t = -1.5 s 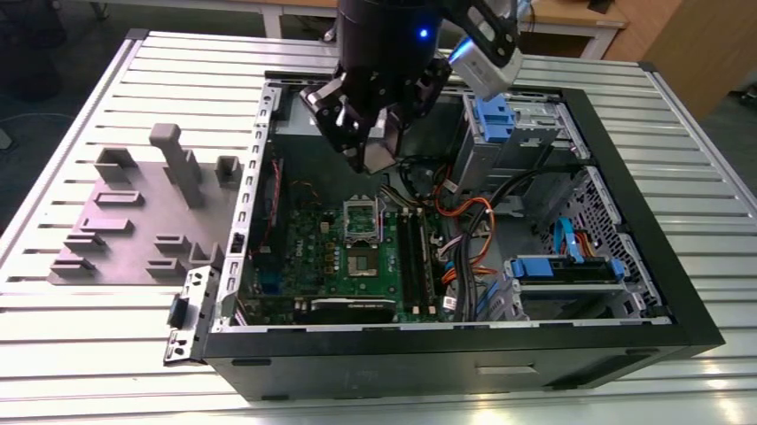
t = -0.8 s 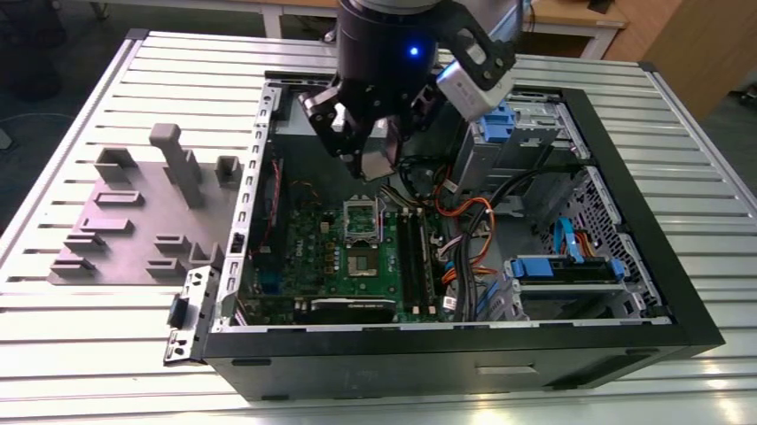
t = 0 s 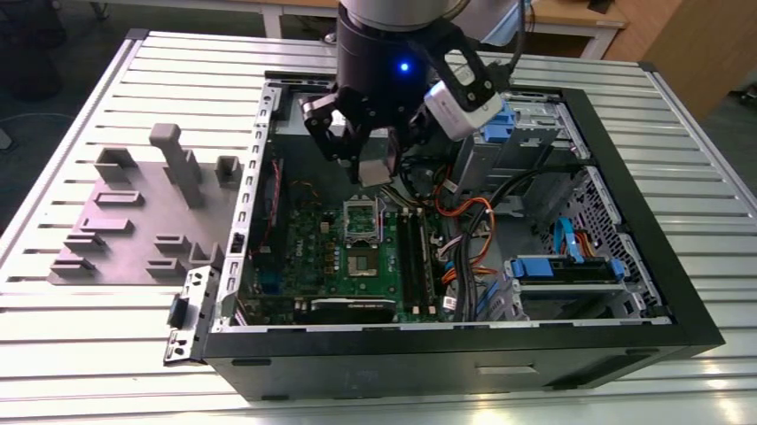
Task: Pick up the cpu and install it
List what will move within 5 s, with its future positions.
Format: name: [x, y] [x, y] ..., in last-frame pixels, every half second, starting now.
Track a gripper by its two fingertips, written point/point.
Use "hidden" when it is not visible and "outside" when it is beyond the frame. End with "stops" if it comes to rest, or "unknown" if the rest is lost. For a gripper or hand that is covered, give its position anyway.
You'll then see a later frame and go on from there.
square silver CPU: [374, 172] [373, 176] [373, 179] [371, 184] [369, 189] [369, 198] [369, 205] [369, 205] [369, 205] [369, 208] [369, 212]
gripper: [393, 173]/[359, 180] [393, 178]/[359, 183] [393, 182]/[359, 185] [392, 188]/[358, 190] [391, 193]/[357, 194] [391, 201]/[357, 201] [391, 209]/[357, 209] [391, 210]/[357, 210] stops

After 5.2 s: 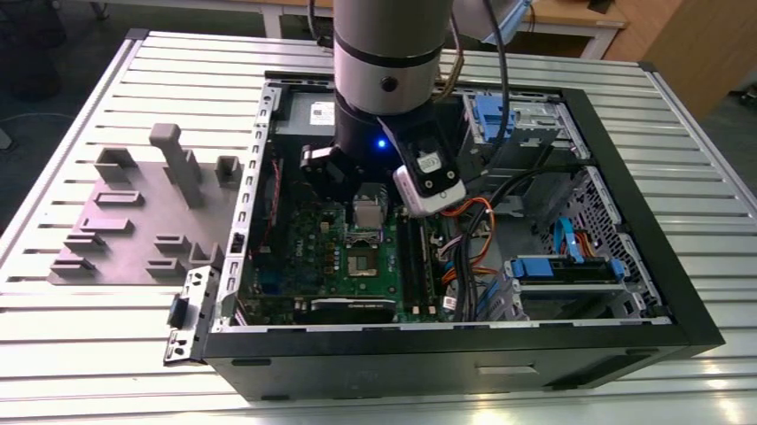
square silver CPU: [368, 216] [369, 221] [370, 226] [370, 229] [370, 230] [370, 230] [370, 231] [369, 237] [368, 242] [368, 246] [368, 250]
gripper: [390, 219]/[357, 219] [391, 226]/[359, 226] [392, 230]/[360, 230] [392, 234]/[360, 233] [391, 234]/[360, 234] [391, 234]/[360, 234] [391, 235]/[360, 235] [391, 239]/[360, 239] [390, 246]/[360, 246] [390, 251]/[360, 251] [389, 254]/[359, 254]

